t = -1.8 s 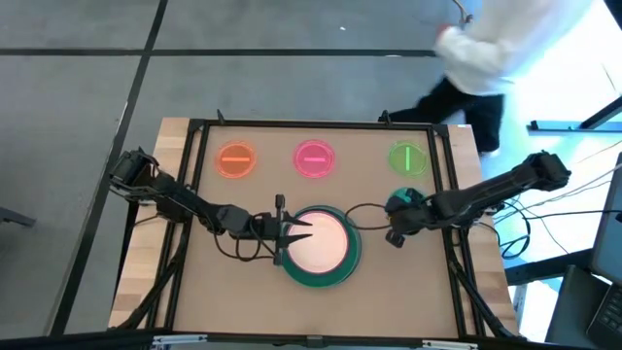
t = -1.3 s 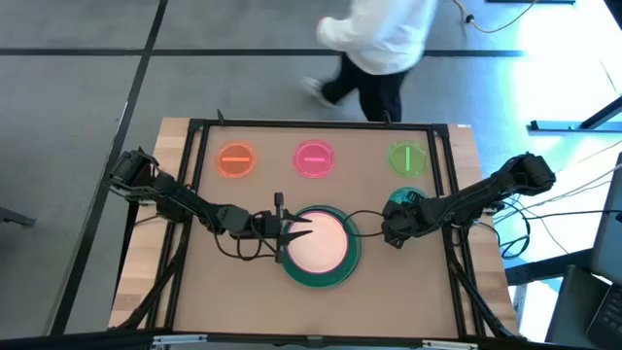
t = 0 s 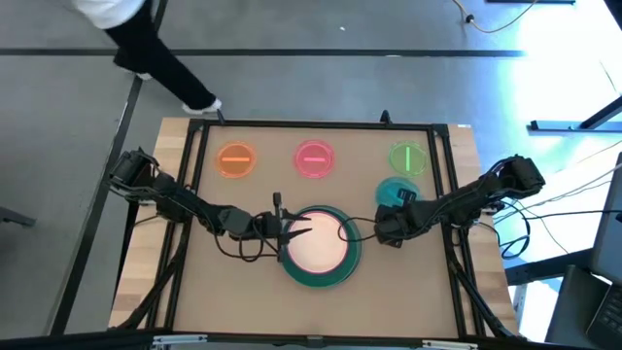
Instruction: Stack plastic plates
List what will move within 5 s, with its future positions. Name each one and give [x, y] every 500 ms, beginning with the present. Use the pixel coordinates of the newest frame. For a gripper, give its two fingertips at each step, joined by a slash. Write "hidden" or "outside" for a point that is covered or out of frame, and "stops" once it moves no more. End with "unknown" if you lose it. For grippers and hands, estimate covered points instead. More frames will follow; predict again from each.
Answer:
teal translucent plate: [398, 196] [388, 188] [361, 191] [332, 216] [321, 233] [319, 238] stops
robot's left gripper: [311, 221]/[312, 229] [300, 226]/[301, 234] [300, 224]/[300, 232] [299, 215]/[300, 223] stops
robot's right gripper: [392, 216]/[392, 216] [385, 208]/[385, 208] [364, 207]/[364, 207] [338, 238]/[338, 238] [332, 255]/[332, 255] [329, 258]/[329, 257] [330, 262]/[328, 254] [347, 240]/[346, 231] [370, 207]/[371, 198] [385, 182]/[389, 176] [392, 179]/[396, 174]

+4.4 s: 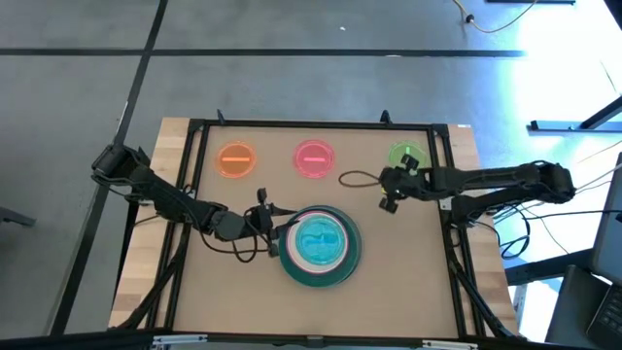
light green translucent plate: [407, 158] [407, 158] [400, 160] [393, 162] [382, 167] [357, 184] [332, 209] [321, 231] [320, 239] stops
robot's right gripper: [382, 185]/[386, 178] [392, 179]/[396, 174] [392, 176]/[396, 172] [393, 176]/[393, 175] [375, 185]/[375, 185] [356, 201]/[356, 201] [340, 222]/[340, 222] [338, 251]/[338, 251] [335, 258]/[335, 258] [333, 260]/[331, 253] [355, 257]/[353, 247]

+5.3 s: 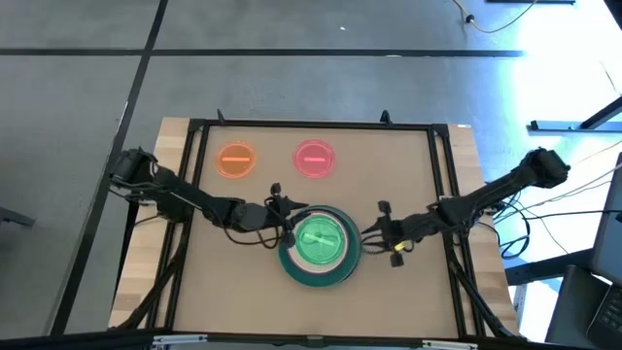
pink translucent plate: [314, 158] [314, 158] [314, 158] [314, 158] [314, 158] [316, 162] [320, 175] [324, 214] [320, 235] stops
robot's left gripper: [309, 207]/[311, 214] [321, 194]/[323, 201] [315, 175]/[317, 182] [310, 175]/[311, 181] [309, 172]/[309, 178] [310, 176]/[310, 177] [322, 189]/[322, 189] [319, 233]/[319, 233] [311, 261]/[311, 261] [313, 254]/[313, 256] [311, 253]/[309, 262]
robot's right gripper: [364, 244]/[362, 235] [363, 240]/[360, 231] [362, 237]/[361, 229] [360, 234]/[359, 226] [360, 234]/[359, 225] [360, 232]/[360, 224] stops

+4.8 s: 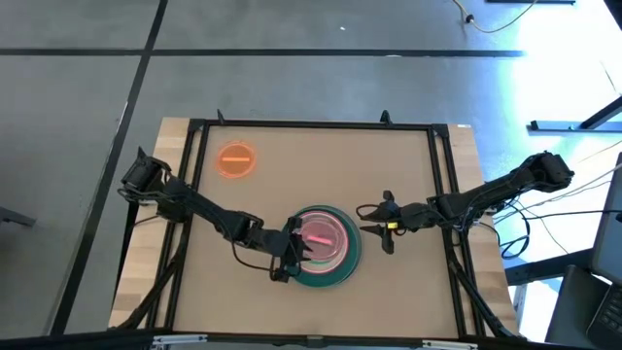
orange translucent plate: [235, 159] [235, 159] [235, 159] [235, 159] [235, 159] [236, 159] [235, 158] [235, 157] [234, 157] [257, 169] [280, 180]
robot's left gripper: [313, 252]/[311, 258] [303, 249]/[301, 257] [284, 210]/[285, 218] [262, 180]/[265, 187] [252, 171]/[256, 177] [245, 175]/[249, 181] [244, 172]/[248, 177] [242, 167]/[246, 173] [237, 171]/[240, 176] [241, 175]/[241, 175] [259, 180]/[259, 180]

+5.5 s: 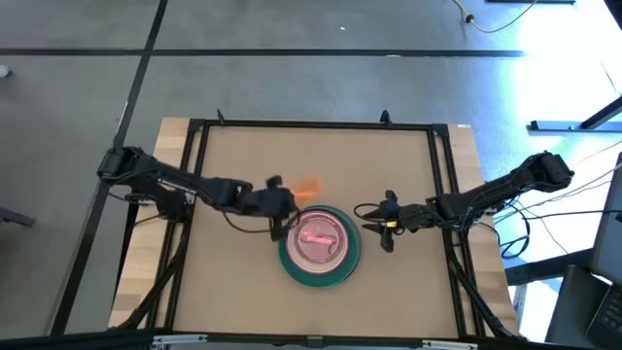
orange translucent plate: [302, 191] [319, 235] stops
robot's left gripper: [297, 207]/[297, 208] [307, 255]/[307, 255] [308, 251]/[307, 255] [300, 246]/[298, 252] [297, 224]/[297, 224] [280, 197]/[280, 197] [258, 184]/[258, 184] [252, 185]/[252, 185] [246, 185]/[246, 185] stops
robot's right gripper: [362, 225]/[363, 218] [362, 227]/[363, 219] [362, 227]/[363, 219] [362, 228]/[363, 221] [363, 221]/[364, 213] [370, 205]/[371, 202] [384, 201]/[384, 200] [389, 203]/[389, 203] stops

